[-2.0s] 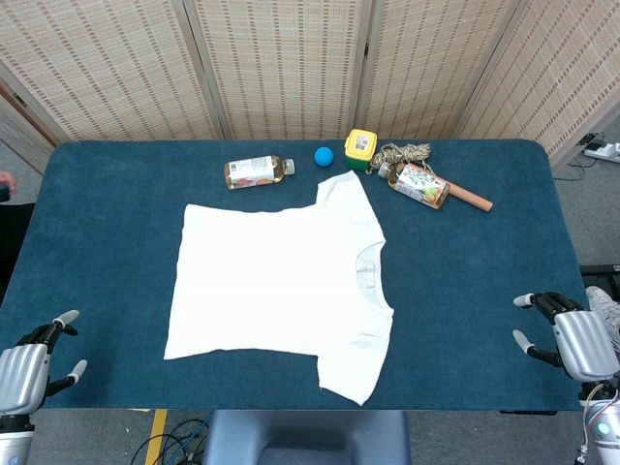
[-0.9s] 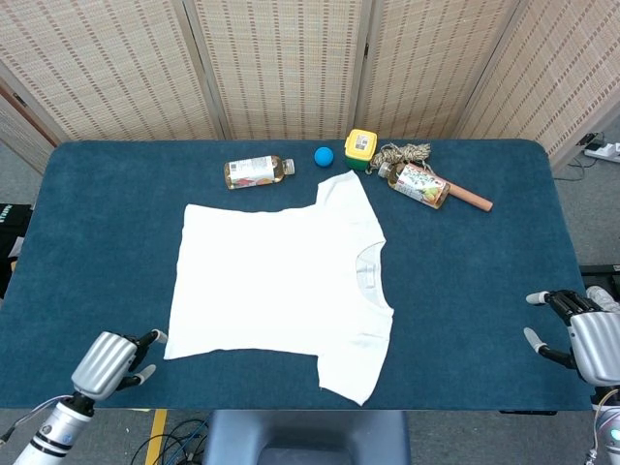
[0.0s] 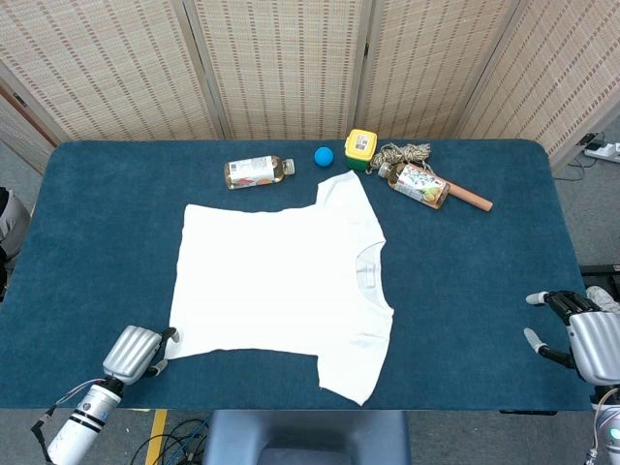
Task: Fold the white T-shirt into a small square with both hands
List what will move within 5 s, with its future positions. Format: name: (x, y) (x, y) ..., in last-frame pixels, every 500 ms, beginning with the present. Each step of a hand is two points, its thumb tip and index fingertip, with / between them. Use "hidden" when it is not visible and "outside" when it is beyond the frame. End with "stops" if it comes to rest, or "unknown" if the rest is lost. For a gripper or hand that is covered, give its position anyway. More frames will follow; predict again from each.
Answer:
left robot hand: (165, 362)/(177, 339) (169, 357)/(178, 337) (175, 349)/(182, 339) (179, 347)/(183, 341) (180, 348)/(185, 343) (178, 350)/(182, 345) (177, 350)/(182, 345) (174, 349)/(179, 344) stops
right robot hand: (526, 330)/(528, 298) (526, 330)/(528, 299) (527, 330)/(529, 298) (510, 336)/(509, 306) (446, 355)/(435, 330) (408, 367)/(396, 346) (393, 368)/(383, 349) (387, 365)/(377, 347) (380, 361)/(372, 346) stops

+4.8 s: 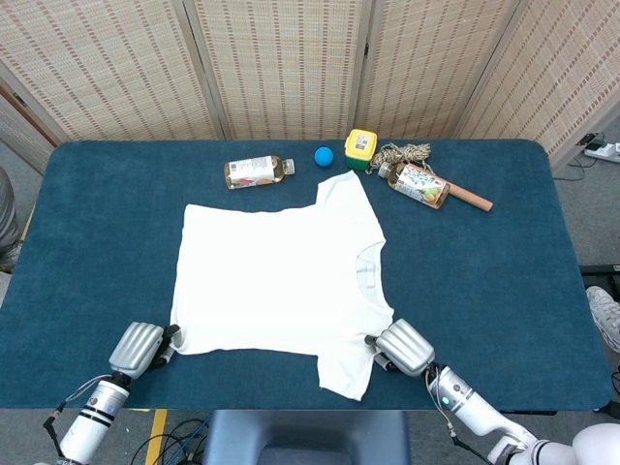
white T-shirt: (289, 283) (289, 283) (286, 304) (285, 333) (286, 349) (288, 336) (291, 324) (292, 320) (293, 317) stops
left robot hand: (173, 349)/(178, 343) (168, 351)/(172, 345) (146, 375)/(151, 368) (126, 406)/(132, 399) (120, 420)/(126, 413) (141, 381)/(146, 375) (164, 345)/(169, 340) (176, 323)/(180, 318) (181, 306)/(186, 301) (188, 295)/(194, 291) (187, 299)/(196, 267)
right robot hand: (376, 357)/(372, 348) (384, 358)/(380, 350) (416, 377)/(412, 368) (436, 403)/(431, 394) (443, 415)/(439, 406) (435, 397)/(432, 389) (420, 366)/(417, 358) (407, 344)/(404, 335) (402, 328)/(398, 319) (395, 317)/(391, 307) (393, 310)/(389, 300)

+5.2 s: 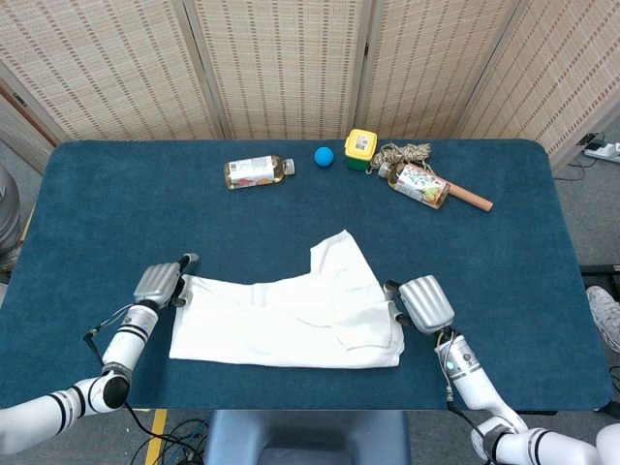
left robot hand: (186, 300)/(197, 258) (181, 296)/(179, 247) (170, 294)/(167, 244) (166, 296)/(161, 246) (162, 297)/(157, 247) (159, 297)/(152, 246) (157, 299)/(150, 248) (153, 300)/(145, 249) (149, 299)/(140, 248) (147, 303)/(138, 250) (143, 304)/(133, 252)
right robot hand: (392, 307)/(388, 297) (387, 293)/(383, 282) (380, 277)/(377, 267) (376, 268)/(373, 259) (382, 276)/(373, 248) (385, 284)/(370, 233) (386, 311)/(372, 290) (378, 307)/(369, 295) (374, 292)/(369, 281) (366, 263)/(360, 251) (358, 250)/(354, 238)

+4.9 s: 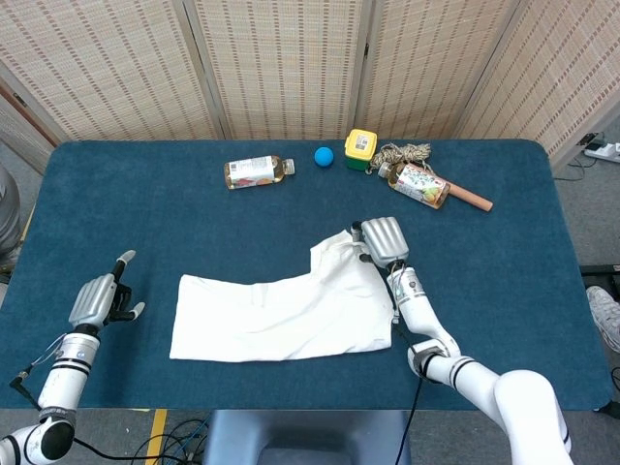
left robot hand: (143, 304)/(134, 252) (141, 304)/(132, 253) (139, 304)/(129, 253) (139, 306)/(129, 254) (140, 307)/(130, 256) (140, 308)/(130, 256) (141, 310)/(132, 258) (142, 312)/(133, 259) (140, 309)/(134, 257) (147, 307)/(160, 265) (165, 314)/(186, 288)
right robot hand: (359, 251)/(356, 239) (354, 246)/(350, 233) (346, 245)/(335, 214) (345, 249)/(333, 218) (346, 256)/(337, 233) (344, 263)/(338, 247) (352, 280)/(347, 268) (367, 305)/(359, 294) (374, 317)/(359, 293) (413, 281)/(397, 249) (447, 283)/(435, 249)

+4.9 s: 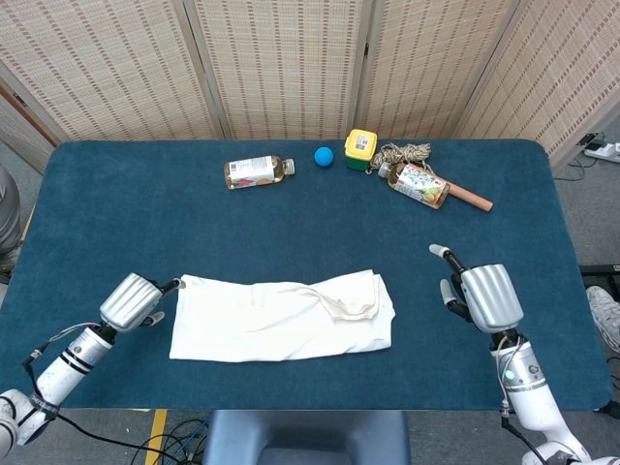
white T-shirt: (284, 318) (284, 318) (284, 318) (284, 318) (284, 318) (284, 318) (284, 318) (284, 318) (282, 317) (272, 316) (243, 317)
left robot hand: (163, 314)/(183, 286) (176, 316)/(199, 295) (177, 316)/(199, 295) (183, 318)/(205, 299) (190, 320)/(212, 304) (193, 319)/(208, 309) (196, 319)/(205, 312) (194, 318)/(202, 312) (186, 317)/(194, 310) (163, 318)/(170, 311) (130, 320)/(137, 311)
right robot hand: (444, 282)/(431, 248) (461, 286)/(452, 251) (467, 287)/(459, 251) (471, 287)/(464, 251) (475, 287)/(469, 251) stops

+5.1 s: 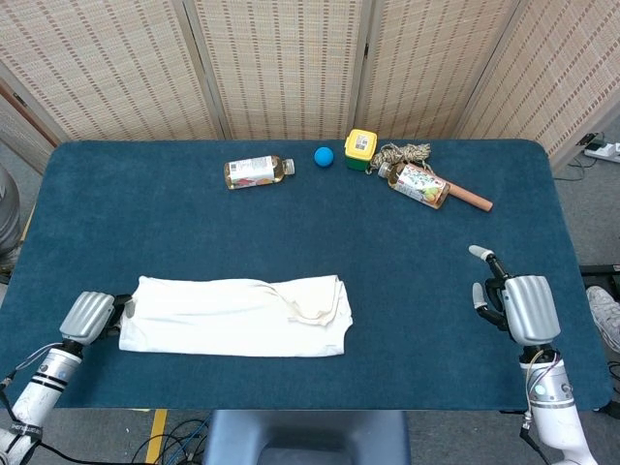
white T-shirt: (236, 317) (222, 317) (204, 317) (226, 316) (246, 317) (258, 316) stops
left robot hand: (123, 321)/(130, 311) (108, 318)/(115, 310) (93, 315)/(100, 307) (145, 307)/(152, 296) (201, 305)/(207, 294) (242, 306)/(249, 294) (275, 312)/(281, 301) (291, 315)/(296, 304) (287, 325)/(306, 266) (255, 335)/(272, 295) (235, 338)/(251, 308)
right robot hand: (477, 285)/(471, 248) (481, 286)/(475, 249) (483, 287)/(479, 250) (501, 289)/(497, 251) (516, 292)/(514, 254) (525, 293)/(525, 256) (532, 295)/(532, 257) (536, 296)/(537, 260) (538, 296)/(539, 259) (535, 294)/(536, 258) (531, 294)/(531, 257)

